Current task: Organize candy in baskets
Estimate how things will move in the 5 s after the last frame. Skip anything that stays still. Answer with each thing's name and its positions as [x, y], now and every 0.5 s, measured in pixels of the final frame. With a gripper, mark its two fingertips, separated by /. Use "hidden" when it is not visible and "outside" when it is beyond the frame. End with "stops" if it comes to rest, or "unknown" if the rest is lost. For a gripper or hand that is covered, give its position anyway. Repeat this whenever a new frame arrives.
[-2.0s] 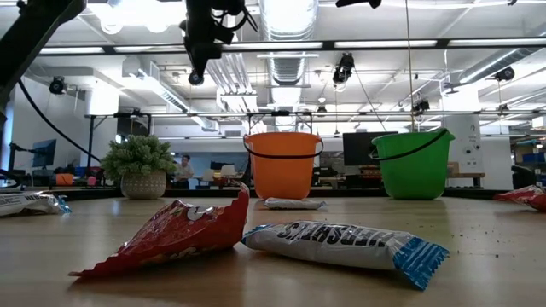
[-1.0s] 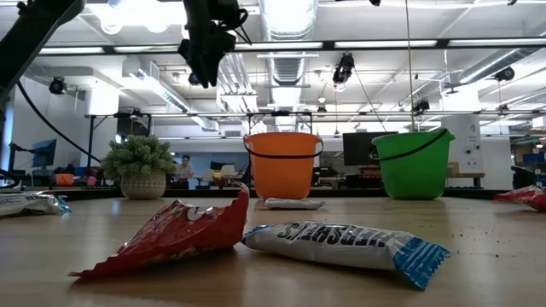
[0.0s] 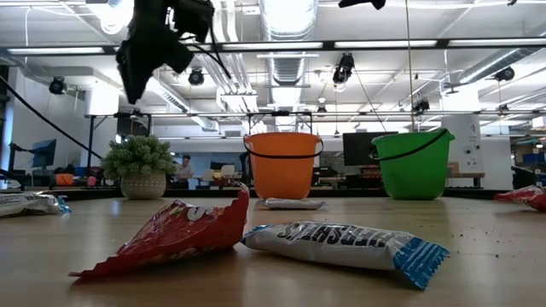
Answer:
white and blue Hershey's candy bar: [24, 204] [24, 204] [24, 204] [24, 204] [24, 204] [24, 204] [26, 205] [43, 189] [87, 146] [156, 80] hidden
robot's left gripper: [132, 103]/[137, 99] [120, 113]/[125, 106] [117, 111]/[121, 103] [78, 137]/[88, 133] [28, 166]/[37, 164] [16, 195]/[27, 195] [15, 217]/[25, 216] [46, 199]/[46, 199] [92, 155]/[92, 155] [179, 72]/[179, 72] [225, 31]/[225, 31]
robot's right gripper: [335, 0]/[338, 10] outside/[342, 11] [346, 4]/[350, 17] outside/[346, 2] outside outside outside outside outside outside outside/[314, 4]

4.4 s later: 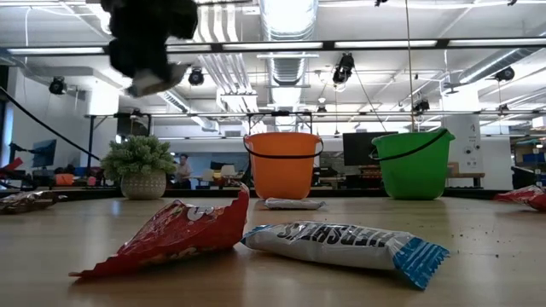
white and blue Hershey's candy bar: [156, 80] hidden hidden hidden hidden [244, 2] [245, 1] [262, 6] [289, 14] [321, 29] [321, 50]
robot's left gripper: [166, 84]/[166, 84] [219, 39]/[219, 39] outside outside outside outside outside outside outside [211, 35]/[214, 34] [202, 49]/[207, 49]
robot's right gripper: outside outside/[322, 4] outside/[289, 8] outside/[255, 9] outside/[244, 7] outside/[241, 4] outside/[241, 0] outside/[247, 1] [280, 22]/[281, 23] [323, 51]/[324, 52] [323, 63]/[324, 64]

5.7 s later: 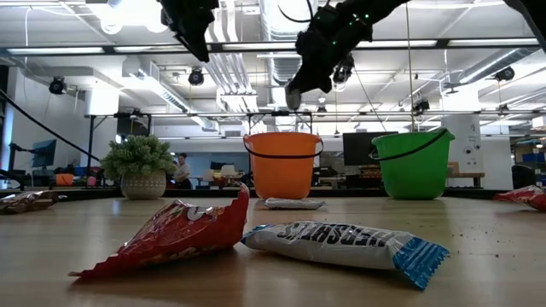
robot's left gripper: [204, 60]/[207, 61] [202, 57]/[206, 59] [203, 57]/[206, 59] [206, 60]/[209, 62] [201, 68]/[201, 71] [181, 75]/[180, 77] [178, 77]/[177, 77] [179, 77]/[177, 77] [177, 77]/[176, 77] [173, 77]/[171, 77] [173, 77]/[170, 78]
robot's right gripper: [291, 89]/[293, 94] [293, 79]/[295, 86] [337, 84]/[342, 92] [375, 79]/[382, 90] [423, 90]/[426, 99] [442, 94]/[448, 106] [384, 58]/[392, 85] [356, 55]/[365, 92] [328, 63]/[340, 104] [304, 79]/[323, 128] [324, 68]/[336, 132]

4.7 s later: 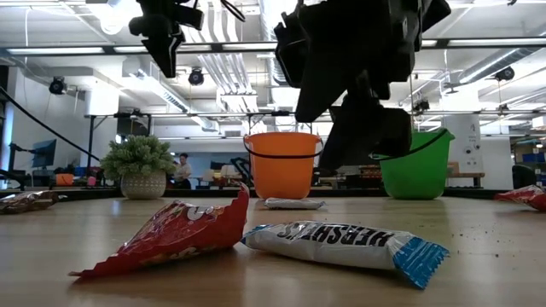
white and blue Hershey's candy bar: [343, 246] [343, 246] [343, 246] [337, 254] [322, 265] [314, 262] [328, 252] [337, 246] stops
red Skittles packet: [176, 234] [176, 234] [176, 234] [166, 234] [154, 235] [158, 235] stops
robot's right gripper: [302, 80]/[322, 133] [352, 82]/[353, 146] [356, 130]/[354, 171] [334, 99]/[334, 152] [362, 233]/[352, 251] [367, 259]/[367, 268] [384, 226]/[391, 237] [354, 161]/[368, 190] [316, 134]/[347, 174] [303, 155]/[346, 191] [277, 132]/[327, 181]

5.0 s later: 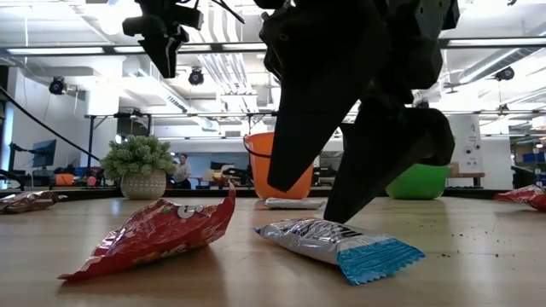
white and blue Hershey's candy bar: [335, 246] [324, 248] [326, 248] [337, 248] [338, 149] [320, 109] [303, 95] [306, 102] [301, 102] [294, 101] [286, 107]
robot's left gripper: [172, 77]/[168, 78] [172, 77]/[168, 78] [172, 77]/[168, 78] [172, 77]/[168, 78] [172, 78]/[167, 78] [172, 78]/[168, 78] [172, 78]/[168, 78] [177, 77]/[175, 78] [208, 67]/[211, 67] [226, 74]/[230, 74] [228, 76]/[232, 76]
robot's right gripper: [277, 132]/[327, 181] [265, 187]/[323, 232] [322, 290]/[366, 304] [348, 289]/[351, 290] [331, 117]/[332, 118] [310, 76]/[310, 77] [299, 91]/[299, 91] [305, 101]/[305, 102] [295, 103]/[295, 103] [293, 103]/[293, 103] [286, 110]/[286, 110]

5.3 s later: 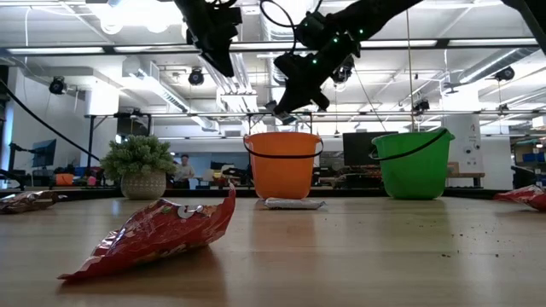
robot's left gripper: [229, 75]/[232, 76] [220, 68]/[223, 69] [191, 44]/[195, 44] [176, 41]/[182, 39] [175, 42]/[185, 36] [170, 10]/outside outside outside outside outside outside
robot's right gripper: [278, 113]/[279, 114] [275, 107]/[282, 113] [277, 107]/[287, 115] [282, 112]/[292, 120] [288, 93]/[296, 102] [309, 64]/[316, 75] [337, 28]/[344, 43] [349, 15]/[356, 32] [361, 22]/[370, 38] [368, 19]/[373, 37] [377, 23]/[380, 40]

